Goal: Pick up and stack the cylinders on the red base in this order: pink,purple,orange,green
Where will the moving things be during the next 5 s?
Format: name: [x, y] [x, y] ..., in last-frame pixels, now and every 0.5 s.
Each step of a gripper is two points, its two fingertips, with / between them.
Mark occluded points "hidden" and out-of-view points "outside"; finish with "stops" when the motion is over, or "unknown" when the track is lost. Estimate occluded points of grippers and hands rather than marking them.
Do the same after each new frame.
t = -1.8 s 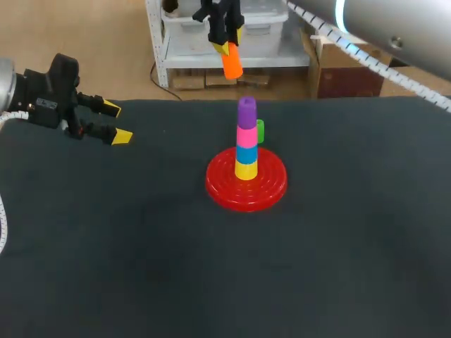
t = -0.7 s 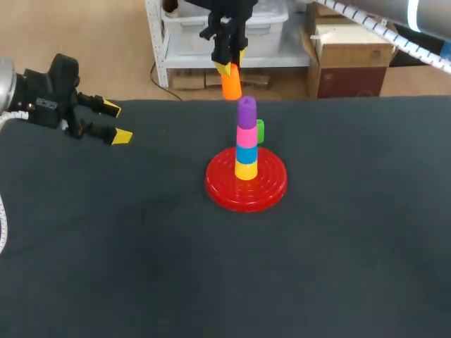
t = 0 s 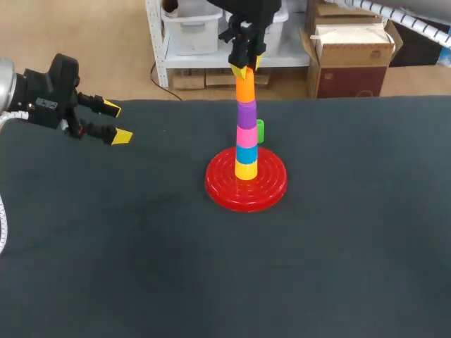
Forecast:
orange cylinder: [245, 84] [247, 88] [246, 90] [247, 93] stops
right gripper: [242, 78]/[254, 70] [245, 82]/[256, 73] [242, 84]/[254, 75] [244, 87]/[256, 78] [245, 93]/[257, 84] [238, 91]/[257, 76] [255, 72]/[285, 52] [270, 74]/[300, 52] [273, 94]/[295, 73] [266, 101]/[285, 82] [269, 101]/[288, 82]

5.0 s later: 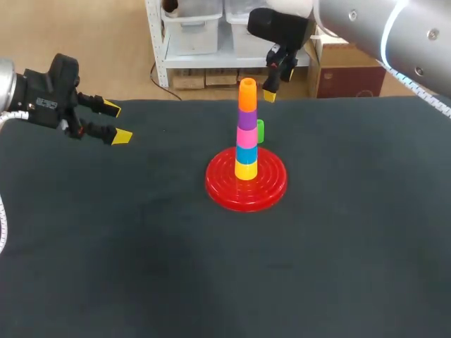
green cylinder: [258, 132] [258, 132] [258, 132] [258, 132] [258, 132] [258, 132] [258, 126] [257, 98] [256, 70] [260, 66] [264, 61]
right gripper: [269, 101]/[288, 82] [267, 108]/[285, 88] [265, 115]/[282, 95] [260, 128]/[277, 105] [257, 134]/[272, 111] [255, 134]/[267, 117] [255, 127]/[263, 116] [255, 97]/[263, 88] [256, 68]/[262, 59] [261, 62]/[261, 53] [266, 57]/[261, 48]

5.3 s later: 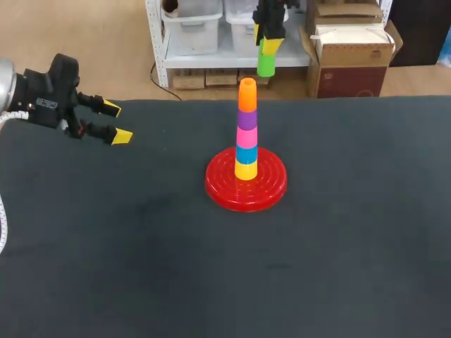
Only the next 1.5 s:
green cylinder: [266, 58] [258, 66] [256, 68] [254, 69]
right gripper: [269, 54]/[260, 44] [259, 64]/[250, 54] [257, 66]/[248, 55] [255, 68]/[246, 57]

